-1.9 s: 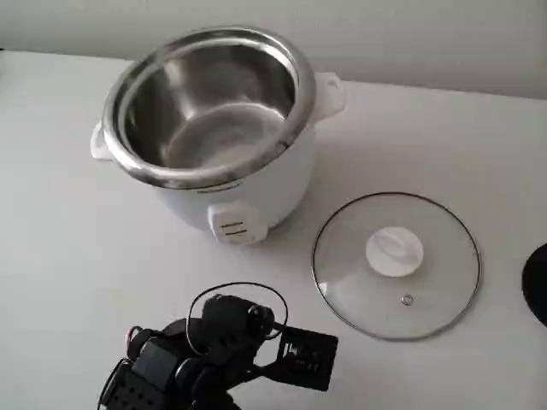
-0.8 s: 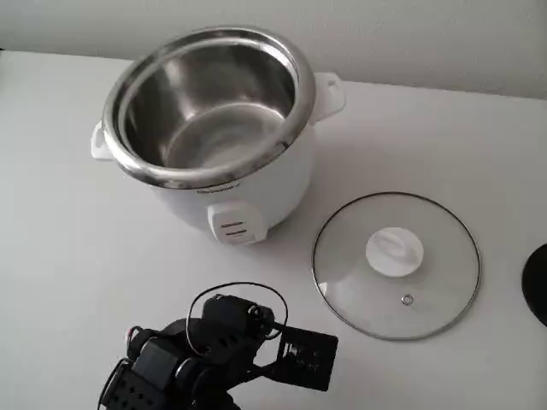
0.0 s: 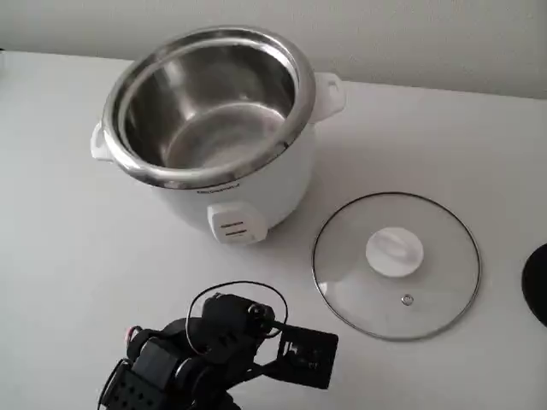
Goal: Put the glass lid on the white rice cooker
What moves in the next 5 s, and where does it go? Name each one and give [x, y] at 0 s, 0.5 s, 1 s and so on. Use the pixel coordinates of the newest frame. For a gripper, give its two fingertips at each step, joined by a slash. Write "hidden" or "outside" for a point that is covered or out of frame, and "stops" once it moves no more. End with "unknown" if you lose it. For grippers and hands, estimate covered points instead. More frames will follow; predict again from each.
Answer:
glass lid with white knob: [397, 265] [397, 265] [397, 265] [397, 265] [397, 265] [399, 266] [408, 268] [429, 257] [382, 234] [302, 189] [221, 126]
gripper: [272, 323]/[272, 323] [308, 282]/[308, 282] [346, 264]/[346, 264] [383, 250]/[386, 237] [401, 237]/[404, 222] [412, 240]/[412, 239] [422, 241]/[422, 241] [440, 213]/[440, 212] [391, 179]/[391, 179] [318, 94]/[318, 94] [203, 8]/[203, 8]

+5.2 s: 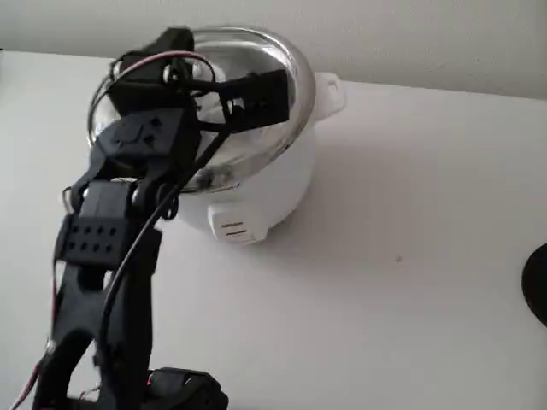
glass lid with white knob: [188, 101] [203, 102] [200, 94] [205, 99] [208, 106] [209, 113] [210, 119] stops
white rice cooker: [218, 132] [218, 132] [217, 132] [218, 134] [219, 138] [219, 144] [220, 149] stops
gripper: [188, 28]/[188, 28] [193, 24]/[193, 24] [186, 22]/[186, 22] [201, 26]/[201, 25] [212, 67]/[210, 54] [189, 95]/[175, 62] [208, 140]/[207, 137] [255, 257]/[255, 257] [281, 331]/[281, 331] [281, 336]/[281, 336] [281, 336]/[281, 336]

